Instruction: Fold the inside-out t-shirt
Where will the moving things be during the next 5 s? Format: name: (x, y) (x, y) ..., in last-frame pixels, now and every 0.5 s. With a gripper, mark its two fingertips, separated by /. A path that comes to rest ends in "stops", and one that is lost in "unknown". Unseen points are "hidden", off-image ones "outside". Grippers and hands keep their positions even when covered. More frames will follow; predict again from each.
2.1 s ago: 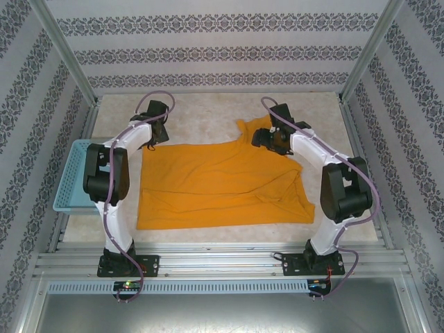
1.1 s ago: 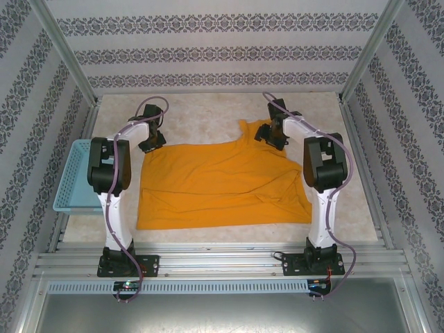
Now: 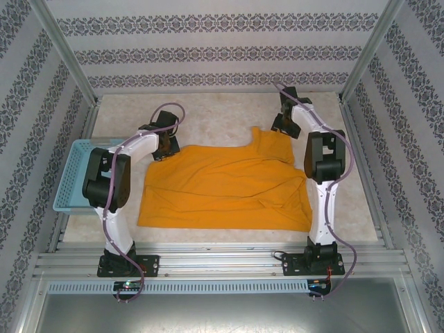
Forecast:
orange t-shirt: (230, 185) (229, 185) (226, 172) (224, 175) (225, 184) stops
robot's left gripper: (168, 152)/(168, 152) (161, 147)/(161, 147) (143, 138)/(143, 137) (145, 145)/(145, 144) (145, 164)/(145, 164) (143, 177)/(144, 176) (139, 177)/(152, 170) (150, 188)/(164, 183) (148, 189)/(164, 182) (150, 186)/(168, 180) (148, 185)/(166, 178)
robot's right gripper: (278, 130)/(291, 135) (284, 132)/(284, 132) (290, 107)/(290, 107) (285, 122)/(285, 122) (289, 158)/(289, 158) (295, 181)/(297, 182) (281, 173)/(294, 177) (268, 182)/(280, 187) (273, 179)/(285, 186) (282, 177)/(304, 184) (283, 180)/(298, 184)

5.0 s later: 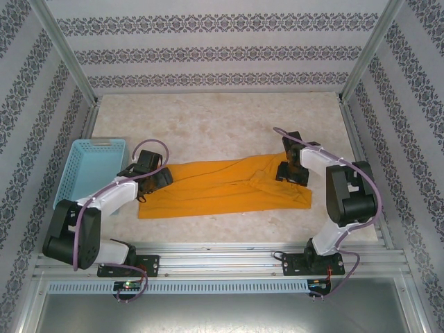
orange t-shirt: (225, 187) (225, 187) (225, 187) (228, 187) (229, 187) (228, 187) (222, 188) (248, 183) (232, 186) (221, 188) (216, 189)
robot's left gripper: (148, 185)/(166, 178) (146, 184)/(164, 177) (140, 188)/(159, 180) (139, 187)/(159, 180) (149, 187)/(169, 181) (137, 190)/(157, 181) (136, 192)/(155, 182) (168, 192)/(188, 188) (172, 190)/(187, 185) (175, 192)/(184, 189) (176, 191)/(183, 189)
robot's right gripper: (283, 180)/(298, 183) (283, 181)/(283, 181) (287, 176)/(287, 176) (288, 179)/(305, 184) (286, 181)/(307, 188) (284, 179)/(294, 183) (284, 180)/(284, 180) (310, 162)/(310, 162) (251, 163)/(251, 163) (218, 173)/(218, 173) (201, 177)/(201, 177)

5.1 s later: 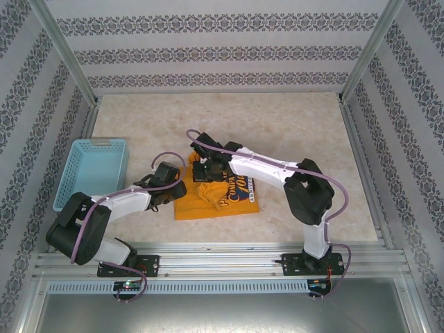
orange t-shirt: (216, 189) (215, 189) (215, 189) (215, 189) (216, 189) (217, 190) (224, 193) (231, 194) (233, 194) (233, 194) (227, 203)
robot's left gripper: (176, 191)/(183, 189) (160, 188)/(172, 183) (208, 184)/(224, 186) (197, 192)/(209, 193) (158, 199)/(168, 197) (179, 198)/(190, 196) (183, 181)/(194, 180) (179, 168)/(197, 165) (187, 188)/(203, 183) (187, 188)/(199, 185) (187, 188)/(196, 185)
robot's right gripper: (198, 178)/(198, 178) (199, 167)/(213, 166) (238, 164)/(251, 165) (239, 171)/(249, 172) (242, 168)/(254, 170) (230, 164)/(241, 165) (253, 194)/(263, 197) (252, 170)/(267, 175) (233, 162)/(250, 162) (229, 162)/(243, 161) (217, 174)/(224, 174)

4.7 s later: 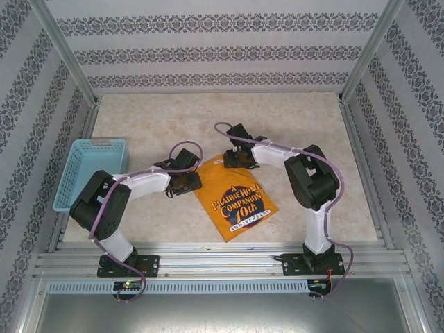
orange t-shirt: (232, 194) (223, 208) (223, 205) (224, 203) (228, 176) (224, 144) (229, 175) (228, 178) stops
robot's left gripper: (187, 188)/(197, 185) (187, 188)/(193, 186) (195, 180)/(196, 180) (194, 179)/(194, 178) (198, 151)/(198, 151) (198, 119)/(198, 119) (209, 190)/(209, 190) (201, 175)/(201, 175) (199, 174)/(200, 174) (192, 174)/(204, 173) (201, 187)/(211, 186)
robot's right gripper: (228, 164)/(238, 163) (220, 179)/(226, 179) (229, 174)/(244, 175) (240, 176)/(242, 176) (247, 146)/(247, 146) (247, 110)/(247, 110) (257, 184)/(258, 184) (246, 163)/(246, 163) (248, 168)/(249, 168) (244, 162)/(257, 162) (244, 181)/(254, 183)

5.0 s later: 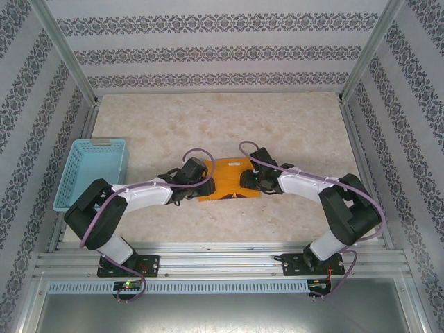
orange t-shirt: (230, 178) (237, 166) (245, 153) (263, 140) (281, 126) (298, 113) stops
robot's left gripper: (201, 187)/(211, 186) (160, 167)/(180, 162) (143, 174)/(167, 168) (139, 174)/(164, 168) (141, 176)/(166, 170) (135, 164)/(162, 160) (124, 164)/(150, 162) (129, 156)/(154, 156) stops
robot's right gripper: (244, 181)/(254, 183) (221, 180)/(240, 177) (235, 164)/(255, 163) (269, 133)/(289, 130) (295, 120)/(316, 116) (288, 124)/(313, 121) (294, 155)/(320, 158) (292, 152)/(318, 154) (294, 153)/(318, 156) (292, 149)/(316, 151) (289, 150)/(312, 151)

